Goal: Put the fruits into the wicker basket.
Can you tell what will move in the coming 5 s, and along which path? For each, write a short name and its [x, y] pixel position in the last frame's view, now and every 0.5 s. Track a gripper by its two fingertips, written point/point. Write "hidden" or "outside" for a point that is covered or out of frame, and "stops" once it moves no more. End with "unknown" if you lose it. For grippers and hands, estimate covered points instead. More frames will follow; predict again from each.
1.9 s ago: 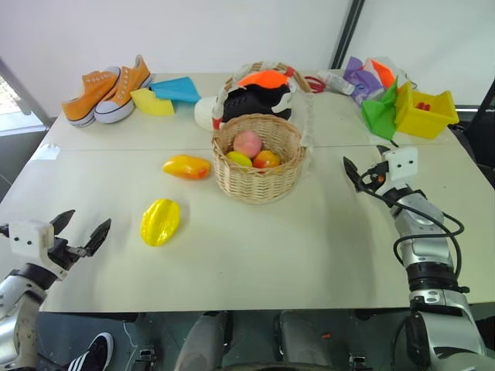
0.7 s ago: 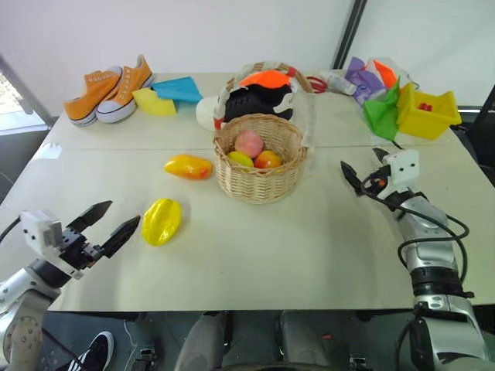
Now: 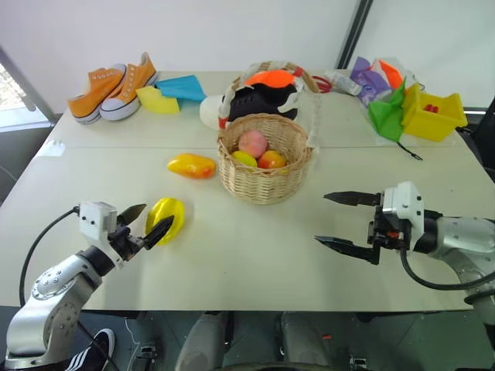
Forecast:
yellow starfruit: [166, 221] [170, 219] [167, 214] [225, 157] [258, 147] [263, 155] stops
round orange-red fruit: [271, 162] [273, 162] [273, 162] [273, 162] [279, 159] [280, 157] stops
left gripper: [146, 204]/[174, 216] [157, 209]/[184, 220] [152, 204]/[177, 211] [211, 146]/[235, 156] [237, 115]/[264, 128] [205, 137]/[231, 158] [132, 148]/[164, 157] [155, 139]/[184, 150] [180, 137]/[202, 155] [182, 145]/[199, 165] [182, 153]/[196, 173]
right gripper: [314, 237]/[323, 196] [302, 228]/[312, 186] [299, 220]/[311, 181] [298, 196]/[316, 163] [297, 188]/[320, 157] [296, 191]/[318, 159] [282, 217]/[297, 182] [281, 214]/[298, 180] [277, 210]/[294, 174] stops

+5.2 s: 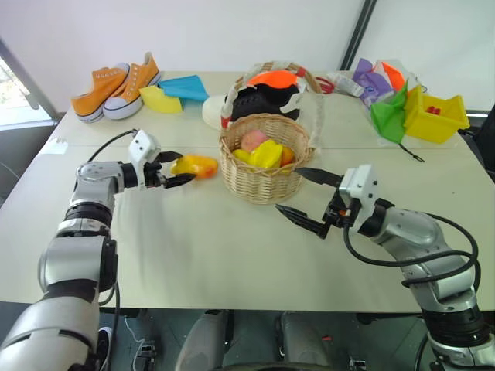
red and yellow mango: [194, 166] [196, 172] [199, 175] [197, 181] [193, 189] [189, 175] [239, 132] [271, 126] [271, 134] [275, 134] [278, 134]
left gripper: [183, 155]/[196, 175] [183, 155]/[195, 171] [185, 149]/[202, 168] [201, 163]/[214, 185] [197, 178]/[207, 201] [187, 170]/[204, 190] [234, 132]/[254, 148] [265, 117]/[286, 136] [219, 140]/[241, 163] [158, 171]/[181, 195] [154, 178]/[179, 199]
right gripper: [275, 205]/[294, 169] [273, 203]/[291, 167] [270, 202]/[288, 165] [269, 200]/[287, 164] [269, 199]/[287, 163] [276, 196]/[296, 161] [289, 187]/[313, 156] [295, 179]/[322, 149] [294, 154]/[325, 131] [294, 121]/[325, 109] [308, 113]/[324, 114]

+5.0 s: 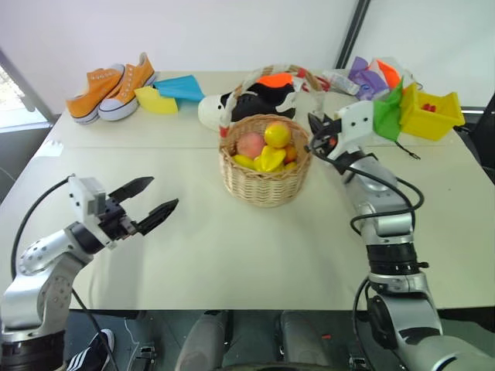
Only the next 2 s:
yellow starfruit: [270, 159] [405, 172] [421, 178] [425, 179] [428, 180]
red and yellow mango: [278, 134] [420, 148] [437, 156] [441, 159] [444, 162]
wicker basket: [266, 155] [408, 163] [423, 170] [426, 173] [428, 174]
pink peach: [251, 145] [387, 152] [402, 158] [407, 160] [409, 162]
small yellow fruit: [244, 162] [374, 162] hidden hidden hidden
round orange-red fruit: [286, 155] [429, 174] [445, 182] [448, 186] [449, 188]
left gripper: [154, 178]/[179, 199] [210, 159]/[228, 187] [208, 162]/[225, 186] [191, 162]/[211, 181] [160, 165]/[184, 179]
right gripper: [308, 113]/[324, 114] [476, 138]/[490, 134] [429, 163]/[443, 154] [352, 185]/[378, 170] [297, 204]/[323, 182]

